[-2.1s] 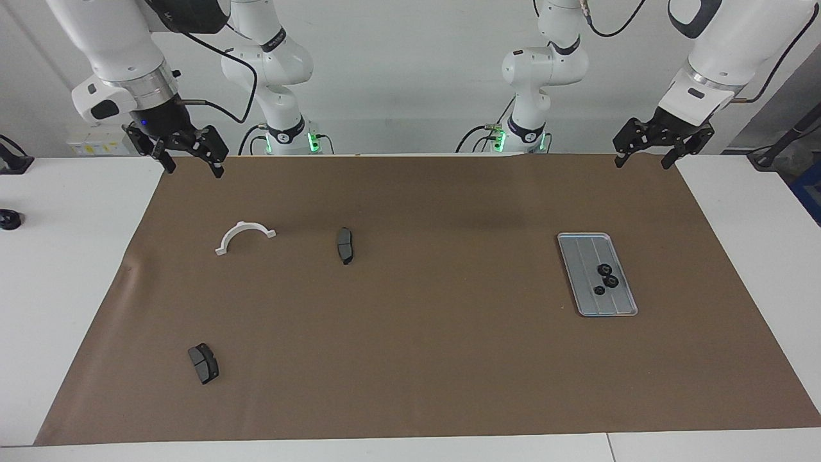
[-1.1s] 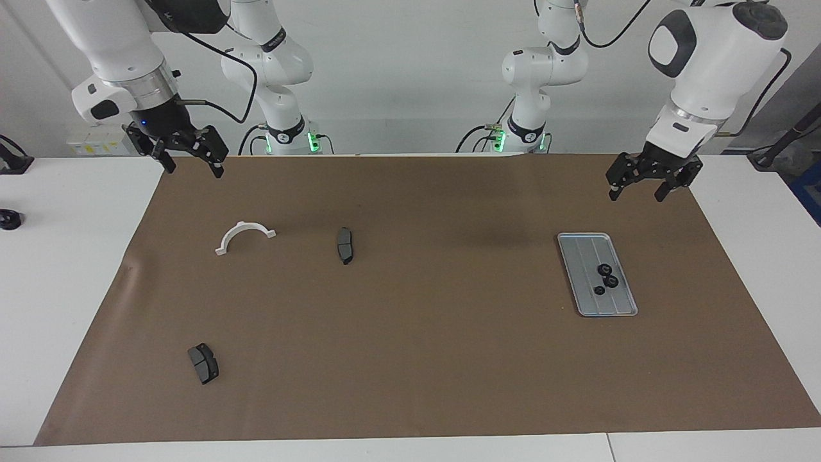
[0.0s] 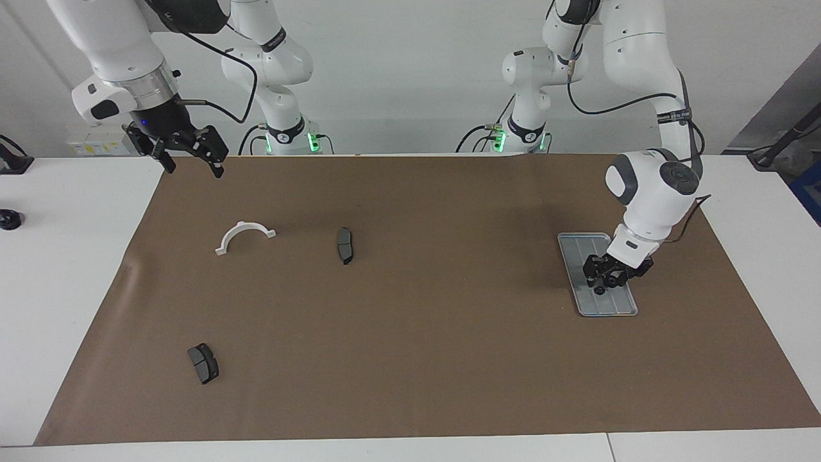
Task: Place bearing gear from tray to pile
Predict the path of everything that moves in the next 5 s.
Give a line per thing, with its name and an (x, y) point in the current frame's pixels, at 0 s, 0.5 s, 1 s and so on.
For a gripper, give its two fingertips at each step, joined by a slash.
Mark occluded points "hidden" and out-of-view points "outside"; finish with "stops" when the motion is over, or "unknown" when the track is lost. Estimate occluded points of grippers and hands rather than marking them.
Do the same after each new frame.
small black bearing gear: (599, 290) (599, 290) (600, 290) (595, 282) (507, 276) (443, 265) (427, 264) stops
robot's left gripper: (591, 285)/(620, 284) (591, 294)/(616, 293) (596, 296)/(605, 296) (596, 286)/(604, 285) (498, 281)/(507, 280) (435, 267)/(443, 267) (417, 266)/(440, 265) (482, 265)/(517, 261) (572, 273)/(610, 270) (600, 278)/(635, 273) (601, 286)/(622, 281)
robot's right gripper: (173, 170)/(218, 174) (173, 170)/(218, 174) (173, 170)/(218, 174) (173, 170)/(218, 174) (173, 170)/(218, 174) (176, 170)/(221, 174) (214, 210)/(256, 211) (305, 247)/(345, 246) (390, 255)/(425, 252) (404, 259)/(437, 256) (405, 263)/(437, 259)

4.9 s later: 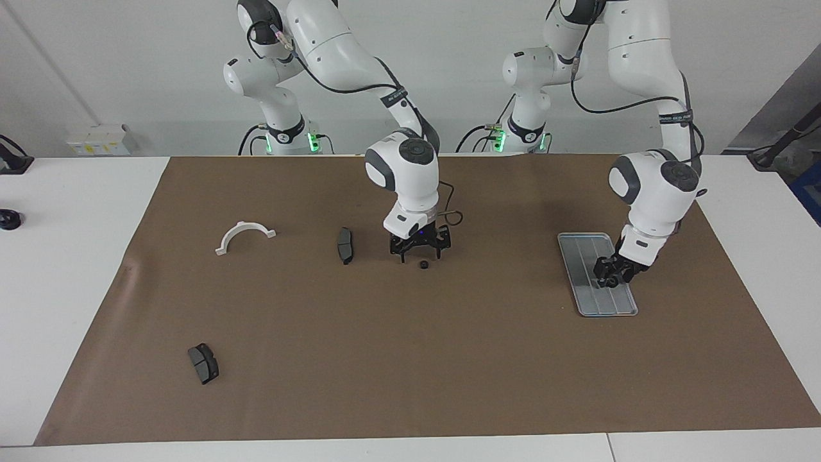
small black bearing gear: (425, 264) (425, 264) (425, 264) (426, 264) (398, 274) (293, 291) (262, 301) (246, 305) (246, 316) (257, 328) (262, 331)
black bearing gear: (611, 281) (609, 281) (609, 280) (552, 280) (489, 273) (433, 261) (422, 256) stops
robot's left gripper: (603, 285)/(627, 280) (601, 285)/(618, 282) (606, 284)/(618, 282) (549, 283)/(561, 282) (485, 277)/(497, 276) (424, 263)/(436, 263) (404, 252)/(435, 254) (475, 257)/(510, 254) (559, 267)/(593, 264) (590, 268)/(623, 265) (588, 267)/(620, 264)
robot's right gripper: (404, 261)/(437, 258) (407, 264)/(437, 261) (411, 266)/(438, 263) (422, 268)/(431, 267) (396, 276)/(405, 276) (286, 292)/(296, 293) (251, 305)/(260, 306) (239, 306)/(248, 307) (240, 319)/(249, 320) (251, 330)/(265, 330) (271, 305)/(310, 303)

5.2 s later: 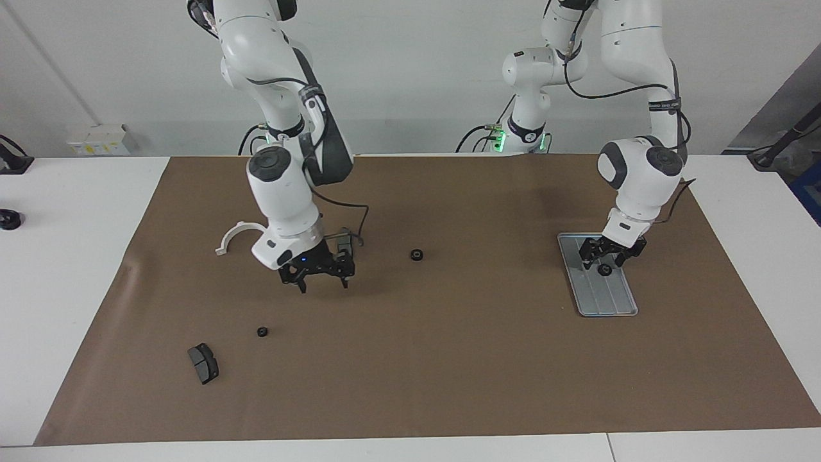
black bearing gear: (417, 254) (417, 254) (417, 254) (417, 254) (416, 254) (386, 262) (301, 277) (228, 293) (231, 305) stops
black bearing gear: (604, 269) (604, 269) (604, 269) (605, 271) (600, 268) (517, 266) (464, 263) (418, 261) stops
robot's left gripper: (588, 267)/(618, 264) (592, 270)/(613, 268) (595, 275)/(615, 272) (603, 276)/(616, 274) (596, 273)/(609, 272) (516, 271)/(529, 270) (435, 264)/(448, 264) (401, 260)/(423, 261) (430, 260)/(464, 260) (507, 246)/(543, 244) (574, 230)/(614, 229)
robot's right gripper: (301, 292)/(340, 288) (387, 256)/(423, 252) (398, 256)/(431, 253) (401, 258)/(429, 256) (409, 260)/(421, 258) (383, 265)/(397, 265) (273, 283)/(287, 284) (220, 298)/(234, 298) (224, 309)/(238, 309) (224, 302)/(260, 300) (294, 276)/(333, 272)

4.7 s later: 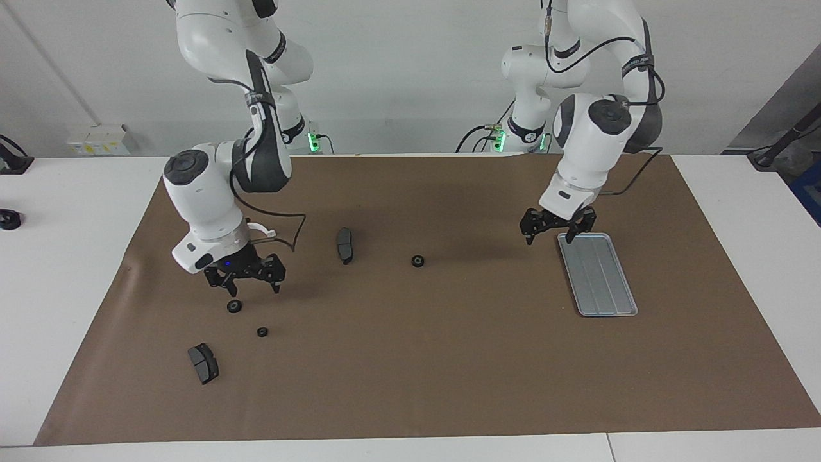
black bearing gear: (418, 261) (418, 261) (418, 261) (418, 261) (418, 261) (418, 261) (408, 266) (334, 270) (281, 275) (268, 278) (269, 279)
robot's left gripper: (530, 243)/(566, 241) (595, 220)/(636, 219) (641, 188)/(686, 187) (624, 180)/(668, 180) stops
robot's right gripper: (236, 294)/(275, 291) (324, 266)/(363, 263) (385, 253)/(420, 249) (402, 264)/(434, 259) (404, 264)/(433, 260) (409, 265)/(426, 263) (402, 269)/(415, 268) (327, 273)/(341, 273) (263, 280)/(277, 280) stops

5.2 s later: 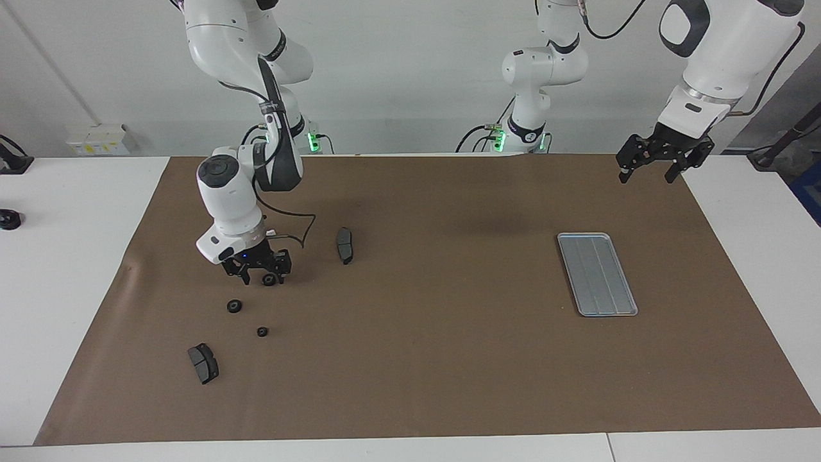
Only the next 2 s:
robot's right gripper: (250, 283)/(280, 282) (212, 272)/(254, 272) (168, 205)/(214, 209) (161, 156)/(207, 162) (165, 154)/(212, 157)

